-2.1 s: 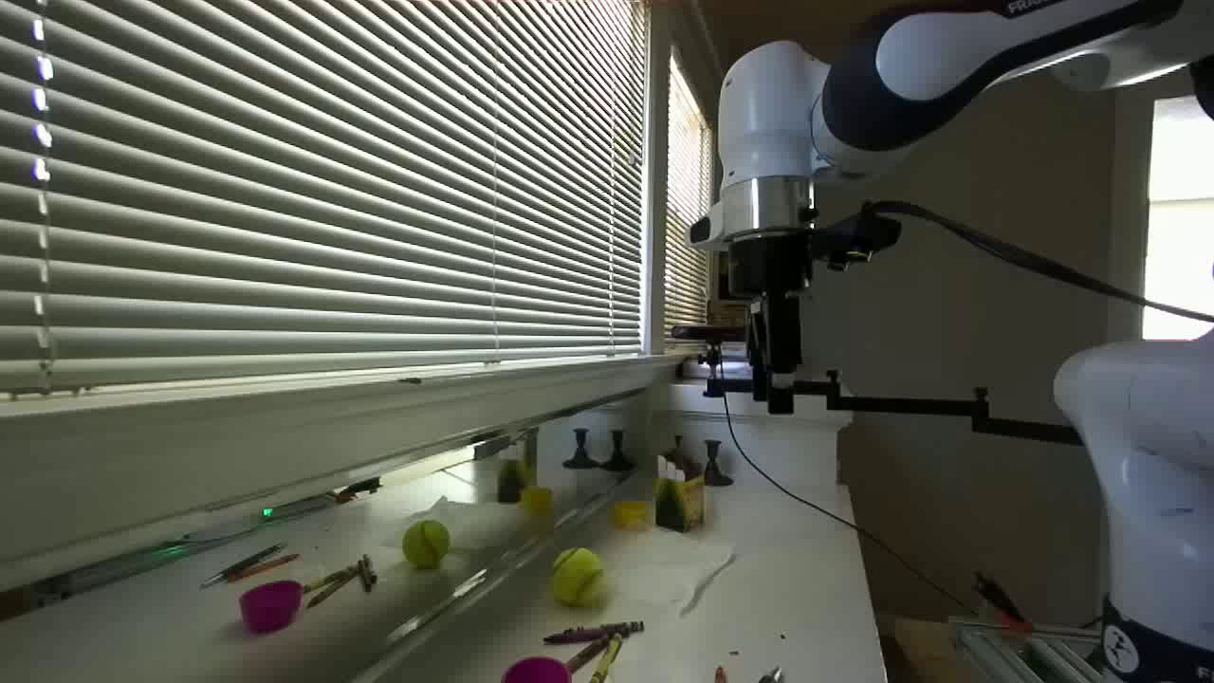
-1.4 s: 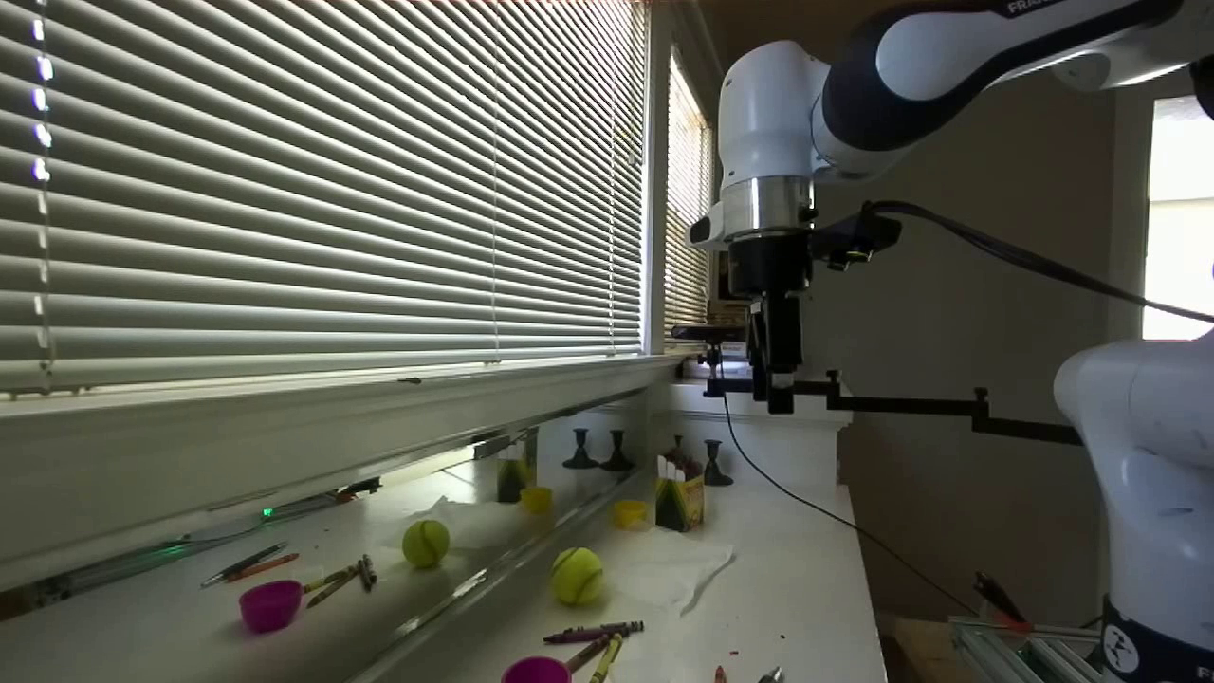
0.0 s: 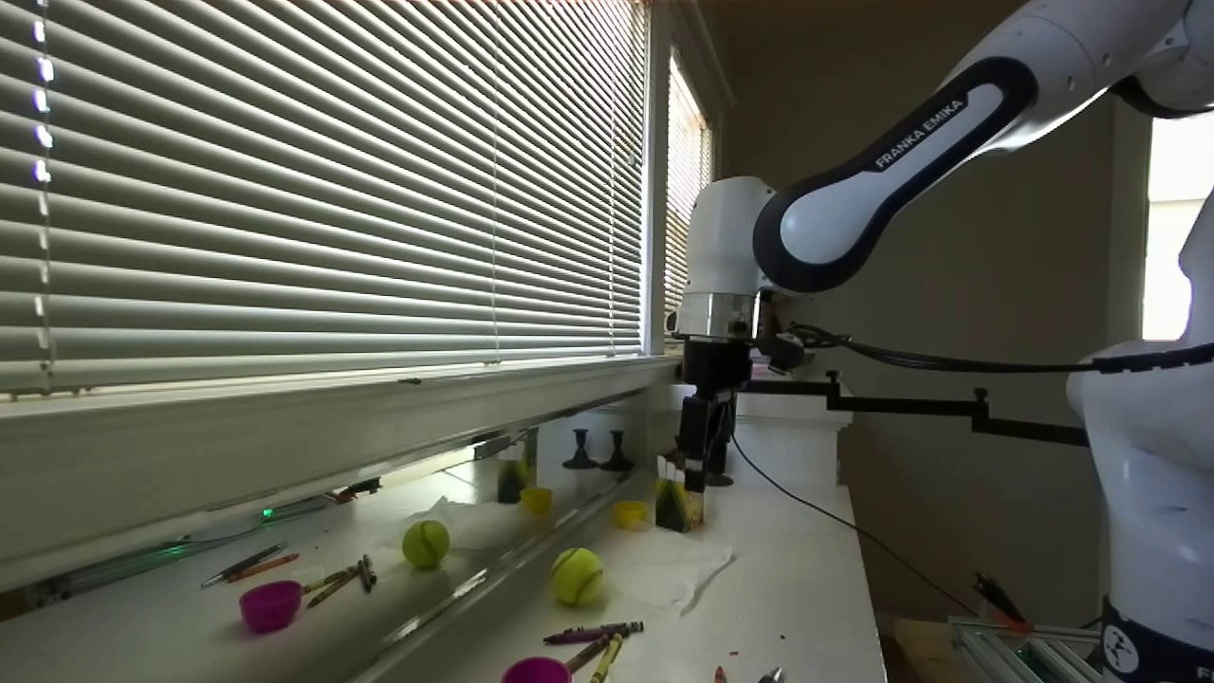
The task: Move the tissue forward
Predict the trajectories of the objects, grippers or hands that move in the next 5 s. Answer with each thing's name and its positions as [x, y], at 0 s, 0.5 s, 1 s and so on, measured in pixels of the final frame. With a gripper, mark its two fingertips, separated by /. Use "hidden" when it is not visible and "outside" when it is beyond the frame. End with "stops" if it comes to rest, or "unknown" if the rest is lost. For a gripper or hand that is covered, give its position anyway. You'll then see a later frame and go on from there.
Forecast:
white tissue: [668, 567] [668, 567] [668, 567] [668, 567] [668, 567] [665, 567] [657, 567] [653, 564] [653, 562] [644, 554] [652, 569]
gripper: [715, 472]/[695, 490] [713, 477]/[690, 496] [710, 500]/[681, 518] [701, 525]/[670, 540] [681, 534]/[654, 548] [676, 550]/[654, 572] [661, 558]/[651, 572] [654, 565]/[652, 568] [659, 545]/[654, 555] [650, 509]/[638, 533] [655, 510]/[642, 536]

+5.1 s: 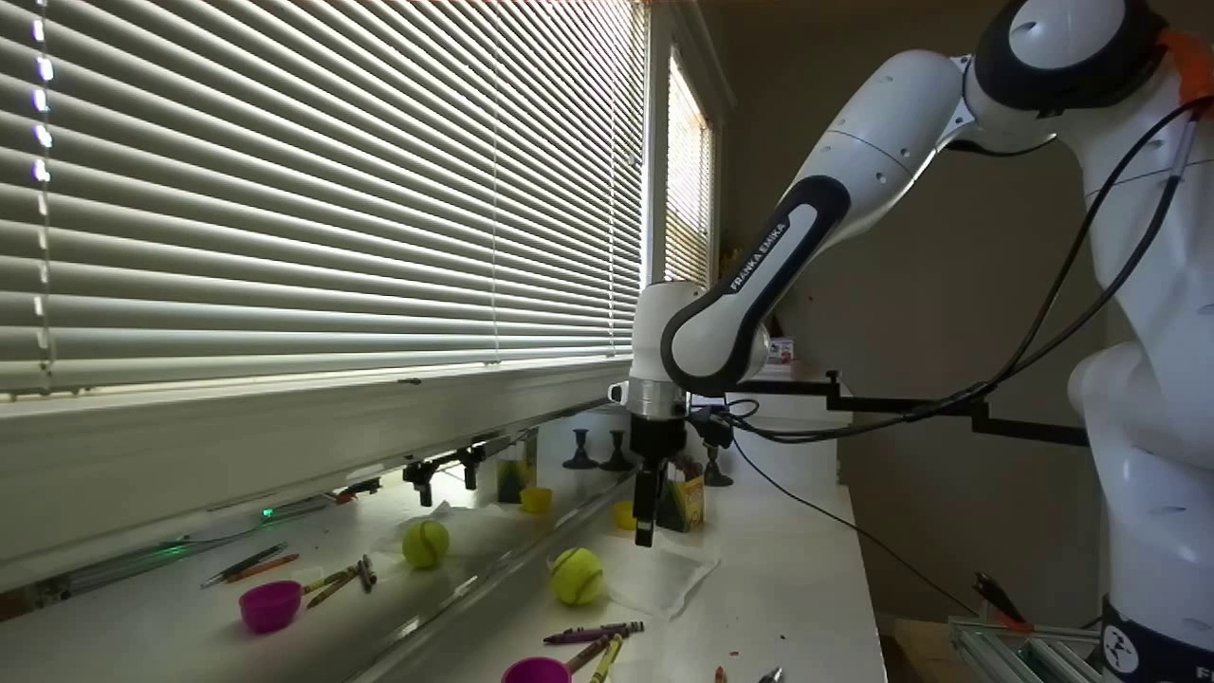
white tissue: [654, 573] [654, 574] [654, 576] [653, 576] [648, 572] [642, 568] [641, 563] [641, 549] [668, 550] [703, 554] [725, 553]
gripper: [653, 518]/[644, 544] [650, 522]/[664, 548] [643, 531]/[656, 560] [634, 554]/[650, 585] [633, 565]/[640, 580] [636, 577]/[638, 580] [637, 571]/[637, 571] [641, 549]/[641, 549] [691, 551]/[691, 551] [717, 544]/[717, 544] [757, 547]/[757, 547]

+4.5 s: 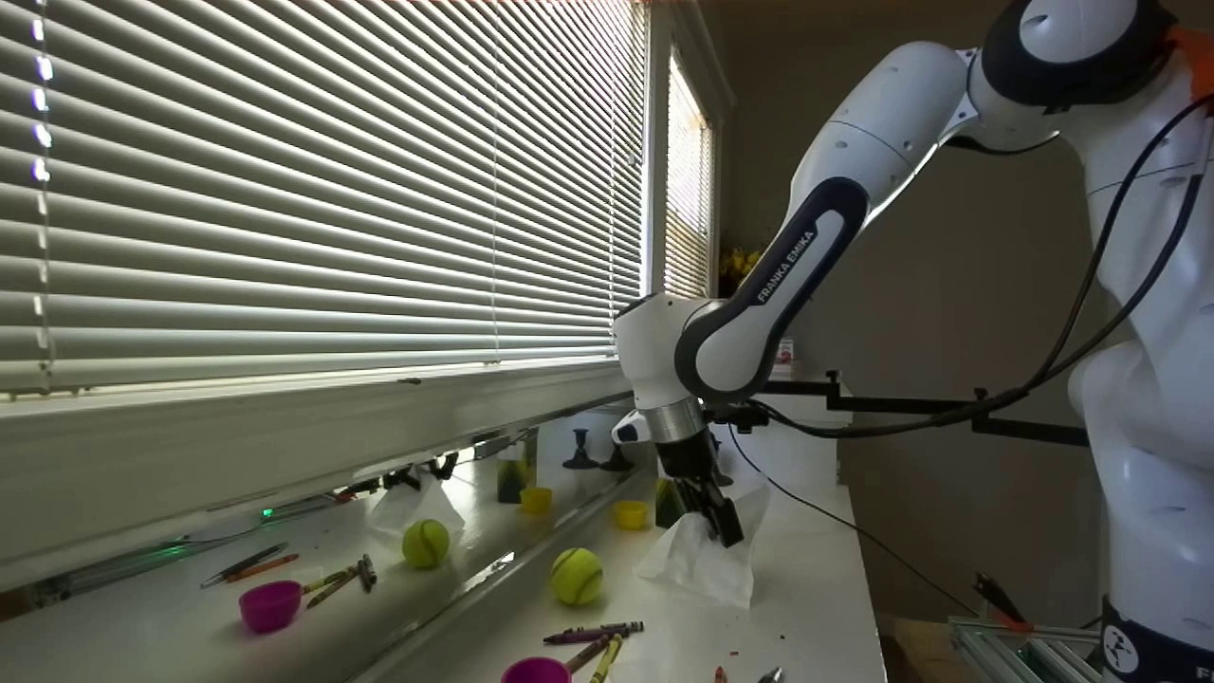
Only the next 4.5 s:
white tissue: [706, 554] [726, 553] [727, 552] [711, 554] [692, 561] [679, 566] stops
gripper: [720, 545]/[720, 545] [757, 547]/[757, 547] [737, 553]/[737, 553] [719, 561]/[719, 561] [697, 558]/[705, 570] [666, 516]/[684, 550] [678, 488]/[689, 523] [684, 452]/[679, 480] [694, 433]/[684, 458] [698, 433]/[687, 458]

